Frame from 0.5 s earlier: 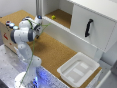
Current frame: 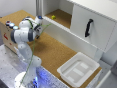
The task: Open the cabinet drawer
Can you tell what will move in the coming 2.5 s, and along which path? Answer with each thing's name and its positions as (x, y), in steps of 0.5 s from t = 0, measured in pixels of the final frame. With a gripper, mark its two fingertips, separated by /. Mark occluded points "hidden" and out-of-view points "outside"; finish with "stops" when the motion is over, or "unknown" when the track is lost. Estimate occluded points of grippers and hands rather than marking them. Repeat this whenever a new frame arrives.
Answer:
wooden drawer with black handle: (23, 31) (24, 31) (26, 33) (28, 35) (30, 36) (31, 37)
gripper: (35, 33)/(33, 32) (36, 34)/(35, 33) (39, 36)/(38, 35) (42, 38)/(41, 37) (45, 40)/(44, 38) (46, 41)/(45, 39)

